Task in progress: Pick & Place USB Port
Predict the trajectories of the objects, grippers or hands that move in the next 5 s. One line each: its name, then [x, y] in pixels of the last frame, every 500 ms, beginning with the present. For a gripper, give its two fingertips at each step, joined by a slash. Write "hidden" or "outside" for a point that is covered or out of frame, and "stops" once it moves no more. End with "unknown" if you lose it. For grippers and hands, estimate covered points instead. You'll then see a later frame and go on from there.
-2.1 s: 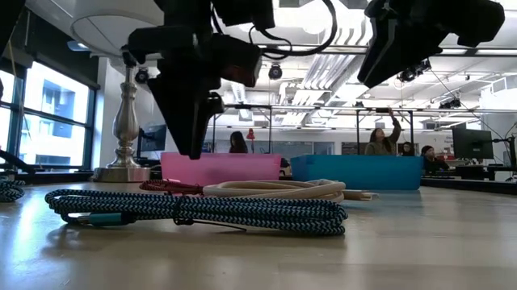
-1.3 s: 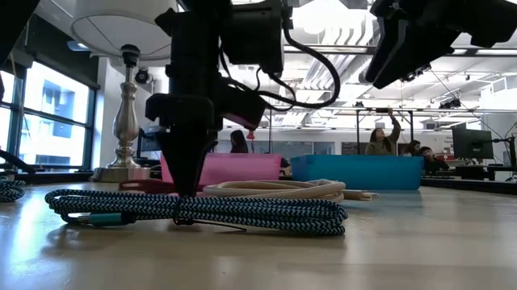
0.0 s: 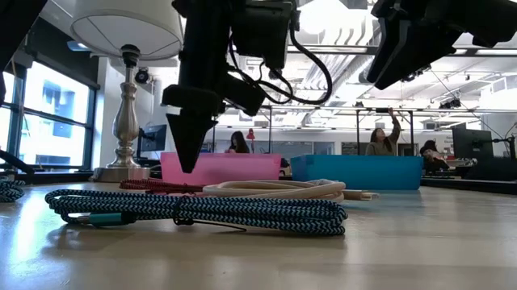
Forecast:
red braided cable: [165, 187] [165, 187] [165, 188] [168, 188] [177, 165] [224, 85] [225, 116] [226, 146] [228, 176] stops
robot's left gripper: [190, 169]/[187, 173] [193, 172]/[191, 176] [189, 184]/[186, 188] [165, 214]/[163, 215] [180, 169]/[180, 169] [225, 91]/[225, 91] [226, 134]/[225, 134] [228, 143]/[226, 144] [189, 113]/[185, 108] [168, 81]/[154, 71] [123, 53]/[102, 48]
robot's right gripper: [374, 104]/[367, 97] [374, 104]/[368, 97] [375, 104]/[368, 97] [376, 105]/[369, 98] [378, 105]/[371, 98] [376, 104]/[371, 96] [382, 106]/[377, 98] [387, 110]/[381, 102] [394, 117]/[386, 111] [416, 125]/[404, 120] [505, 119]/[488, 114]

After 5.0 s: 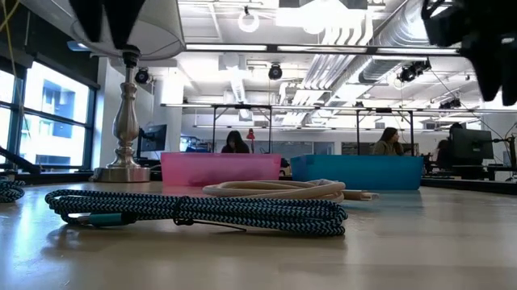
beige coiled cable: [279, 192] [279, 192] [279, 192] [279, 192] [279, 192] [278, 192] [270, 191] [266, 163] [310, 37] [326, 15] [334, 19]
robot's left gripper: [123, 53]/[102, 48] [173, 52]/[164, 55] [196, 68]/[192, 72] [264, 139]/[263, 140] [269, 141]/[267, 141] [266, 152]/[262, 151] [257, 200]/[253, 202] [258, 205]/[258, 205] [330, 57]/[330, 57] [316, 15]/[316, 16] [329, 10]/[329, 11]
robot's right gripper: [505, 119]/[488, 114] outside outside outside/[495, 32] outside outside outside outside outside [459, 18]/[443, 17] [428, 19]/[426, 17]

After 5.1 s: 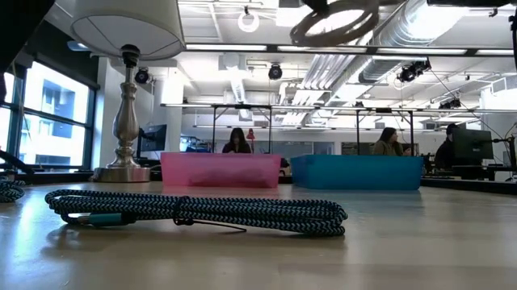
beige coiled cable: [335, 20] [353, 14] [353, 17] [364, 6] [366, 0] [378, 5] [386, 6] [382, 3] [369, 52] [371, 102] [369, 143]
robot's left gripper: [324, 15]/[325, 16] [345, 8]/[345, 8] [341, 15]/[342, 15] outside outside outside outside outside outside outside outside
robot's right gripper: [428, 13]/[426, 13] [415, 8]/[415, 15] outside outside/[413, 10] outside outside [387, 0]/[387, 2] outside [359, 64]/[360, 64] [354, 127]/[355, 127] [360, 152]/[361, 152]

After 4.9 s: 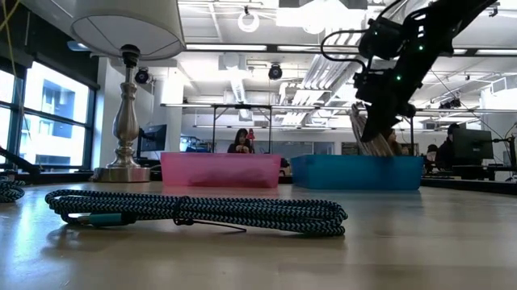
beige coiled cable: [373, 141] [350, 152] [347, 179] stops
robot's left gripper: outside outside outside outside [247, 0]/[246, 1] [257, 7]/[257, 7] [257, 7]/[257, 7] [258, 6]/[259, 6] [260, 5]/[261, 4] [263, 4]/[263, 3] [267, 2]/[268, 0]
robot's right gripper: [361, 151]/[362, 151] [349, 146]/[354, 147] [356, 126]/[357, 130] [485, 38]/[444, 62] outside outside outside outside outside outside outside

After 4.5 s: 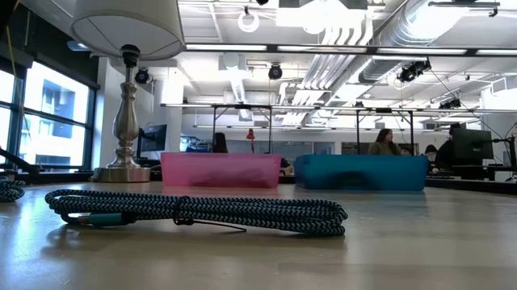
robot's left gripper: [263, 4]/[263, 3] [267, 2]/[268, 0] [273, 43]/[273, 43] [372, 30]/[374, 26] [365, 43]/[369, 36] outside outside outside outside outside outside

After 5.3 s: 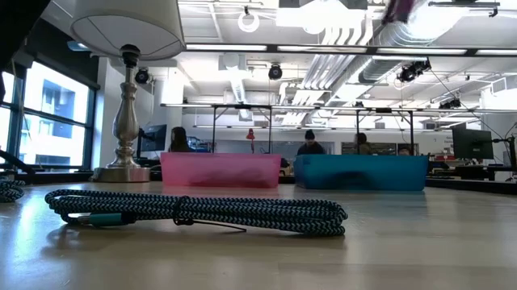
red braided cable: [399, 2] [267, 39] [232, 110] [224, 172] stops
robot's left gripper: outside [268, 21]/[267, 21] [249, 107]/[249, 107] [240, 140]/[239, 140] [237, 100]/[236, 92] [181, 38]/[170, 28] [66, 106]/[39, 99] [36, 131]/[7, 124] [12, 153]/outside [11, 177]/outside outside
robot's right gripper: outside outside outside [410, 12]/[403, 2] [398, 24]/[393, 13] [401, 28]/[394, 17] stops

